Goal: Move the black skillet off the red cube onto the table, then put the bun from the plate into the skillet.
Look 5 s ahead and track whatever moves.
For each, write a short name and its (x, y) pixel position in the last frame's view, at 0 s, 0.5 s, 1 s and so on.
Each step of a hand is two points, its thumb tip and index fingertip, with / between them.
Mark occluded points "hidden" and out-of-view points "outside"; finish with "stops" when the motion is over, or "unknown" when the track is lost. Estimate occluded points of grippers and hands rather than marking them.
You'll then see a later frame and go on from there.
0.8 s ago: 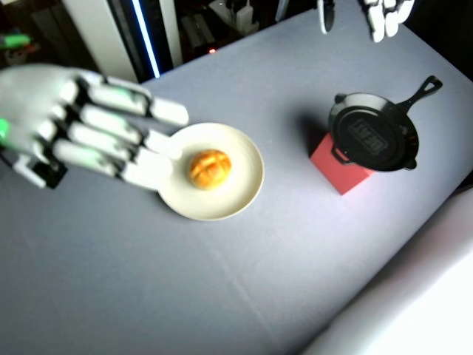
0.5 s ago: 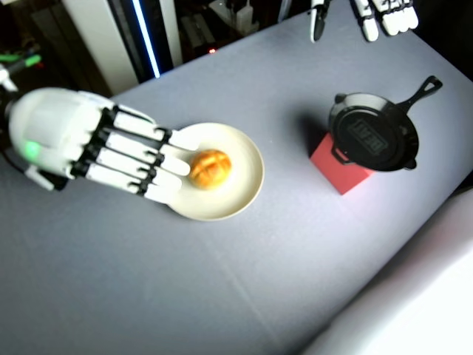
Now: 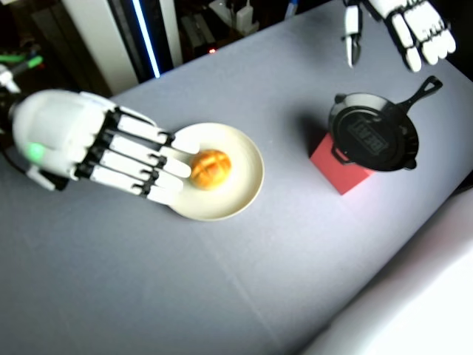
black skillet: (378, 129) (378, 129) (379, 130) (379, 131) (373, 119) (351, 102) (323, 87) (300, 85) (289, 98) stops
left robot hand: (157, 131)/(197, 148) (158, 131)/(198, 151) (158, 132)/(198, 154) (158, 133)/(198, 157) (159, 134)/(198, 159) (159, 134)/(198, 160) (159, 134)/(198, 161) (160, 135)/(197, 162) (164, 135)/(204, 159) (178, 142)/(218, 161) (197, 159)/(230, 178)
right robot hand: (352, 66)/(415, 70) (367, 101)/(436, 120) (375, 102)/(424, 117) (383, 104)/(413, 114) (387, 95)/(403, 102) (374, 82)/(386, 90) (354, 72)/(364, 81) (334, 73)/(349, 85) (324, 81)/(348, 99) (321, 70)/(353, 90) (314, 54)/(357, 67)

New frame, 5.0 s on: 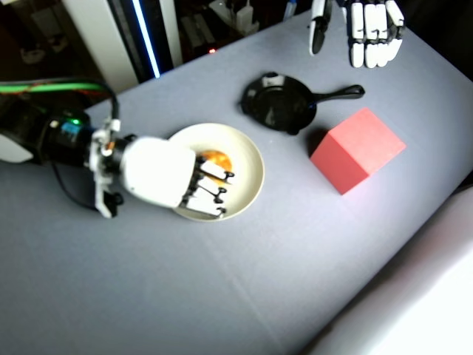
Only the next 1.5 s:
golden bun: (211, 169) (236, 125) hidden hidden
left robot hand: (197, 159)/(230, 178) (224, 115)/(252, 129) (277, 86)/(302, 87) (279, 87)/(319, 84)
right robot hand: (314, 54)/(357, 67) (319, 48)/(366, 60) (343, 17)/(401, 34) (341, 16)/(401, 34)

